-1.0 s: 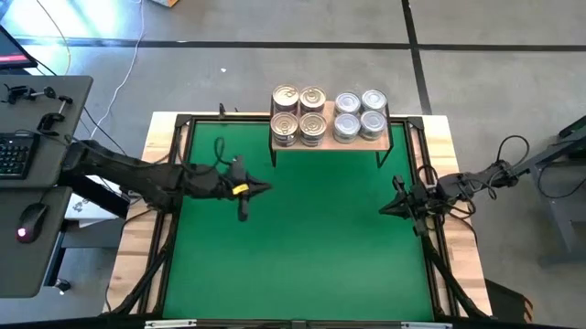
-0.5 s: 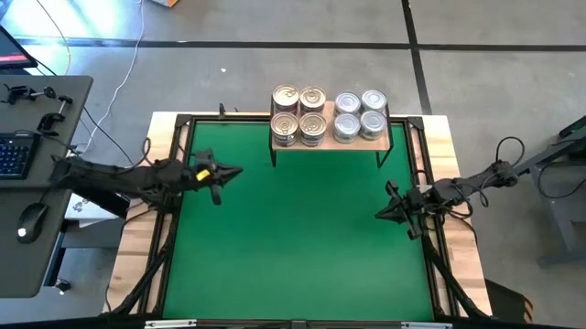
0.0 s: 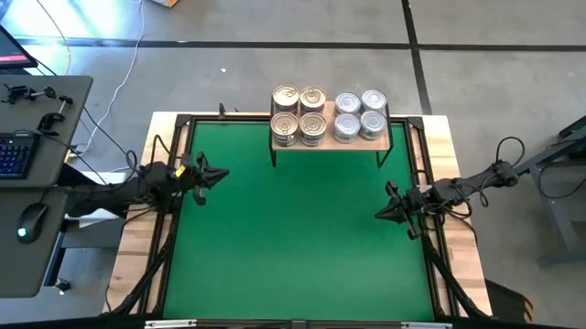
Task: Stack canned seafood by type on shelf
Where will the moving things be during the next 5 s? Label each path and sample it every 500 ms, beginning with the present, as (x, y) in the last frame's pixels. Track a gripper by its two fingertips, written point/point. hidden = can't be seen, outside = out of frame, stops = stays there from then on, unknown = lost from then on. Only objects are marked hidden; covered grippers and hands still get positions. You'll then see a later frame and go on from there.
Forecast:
robot's left gripper: (229, 171)/(229, 171) (231, 184)/(231, 184) stops
robot's right gripper: (376, 216)/(375, 216) (372, 202)/(372, 201) (369, 192)/(369, 192) (364, 189)/(364, 189) (363, 189)/(363, 189) (368, 186)/(368, 186) stops

